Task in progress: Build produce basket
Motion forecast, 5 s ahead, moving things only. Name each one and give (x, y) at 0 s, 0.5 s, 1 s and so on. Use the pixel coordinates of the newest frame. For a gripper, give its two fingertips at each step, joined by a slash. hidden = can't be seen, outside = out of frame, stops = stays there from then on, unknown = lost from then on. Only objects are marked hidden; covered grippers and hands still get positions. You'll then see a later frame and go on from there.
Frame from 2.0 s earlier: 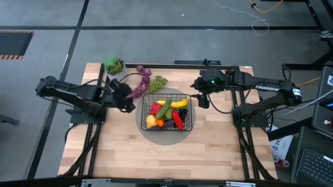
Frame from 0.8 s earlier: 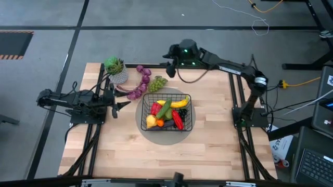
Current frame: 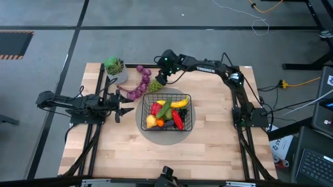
green grape bunch: (157, 84) (157, 84) (156, 84) (156, 84) (155, 84) (156, 80) (159, 77) (164, 79) (166, 86) (169, 92) (174, 97)
robot's right gripper: (156, 77)/(159, 72) (158, 80)/(160, 75) (158, 85)/(160, 79) (160, 86)/(160, 79) (158, 84)/(159, 79) (156, 77)/(156, 76) (158, 76)/(158, 76) (165, 75)/(165, 75) (175, 78)/(175, 78) (174, 89)/(174, 89) (180, 96)/(180, 96)

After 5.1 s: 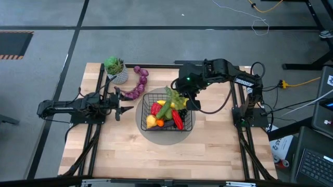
green grape bunch: (176, 98) (177, 99) (178, 106) stops
robot's right gripper: (181, 97)/(181, 96) (181, 97)/(181, 96) (183, 100)/(183, 94) (183, 101)/(183, 94) (183, 101)/(183, 94) (177, 98)/(176, 91) (167, 94)/(167, 87) (163, 87)/(164, 81) (159, 63)/(162, 57) (167, 59)/(170, 54) (202, 68)/(205, 62)

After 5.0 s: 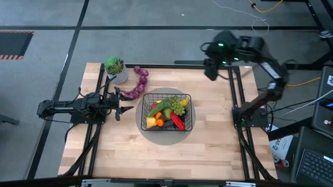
robot's left gripper: (133, 100)/(134, 107) (133, 100)/(134, 107) (133, 100)/(134, 107) (133, 100)/(134, 107) (133, 100)/(134, 107) (133, 100)/(134, 107) (133, 100)/(134, 107) (133, 100)/(134, 107) (133, 100)/(134, 107) (133, 99)/(133, 106) (111, 80)/(110, 87)
robot's right gripper: (202, 68)/(205, 62) (213, 87)/(215, 82) (204, 99)/(204, 93) (209, 99)/(210, 93) (207, 103)/(208, 98) stops

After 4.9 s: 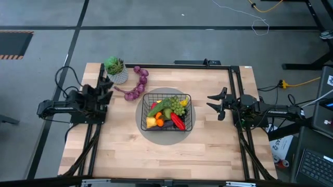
string of purple onions: (138, 84) (138, 84) (138, 84) (138, 84) (139, 84) (140, 83) (141, 80) (142, 77) (155, 79) (165, 96) (168, 108)
robot's left gripper: (113, 83)/(112, 91) (109, 68)/(110, 71) (128, 70)/(133, 73) (131, 81)/(136, 86) (129, 86)/(134, 90) (134, 90)/(138, 94) (136, 93)/(137, 93) (139, 83)/(139, 83) (149, 83)/(149, 83) (157, 102)/(157, 102) (156, 113)/(156, 113)

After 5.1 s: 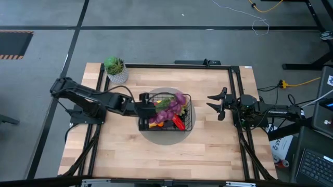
string of purple onions: (169, 110) (169, 114) (169, 116) stops
robot's left gripper: (156, 113)/(156, 113) (158, 115)/(157, 116) (158, 116)/(158, 117) (158, 115)/(158, 119) (155, 111)/(155, 116) (152, 107)/(152, 111) (137, 94)/(137, 99) (117, 86)/(116, 91) (122, 91)/(122, 95) (120, 84)/(122, 87) (123, 89)/(124, 92)

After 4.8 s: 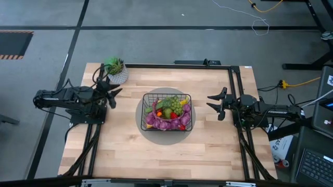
robot's left gripper: (121, 85)/(123, 88) (124, 93)/(125, 97) (129, 99)/(130, 102) (134, 109)/(134, 113) stops

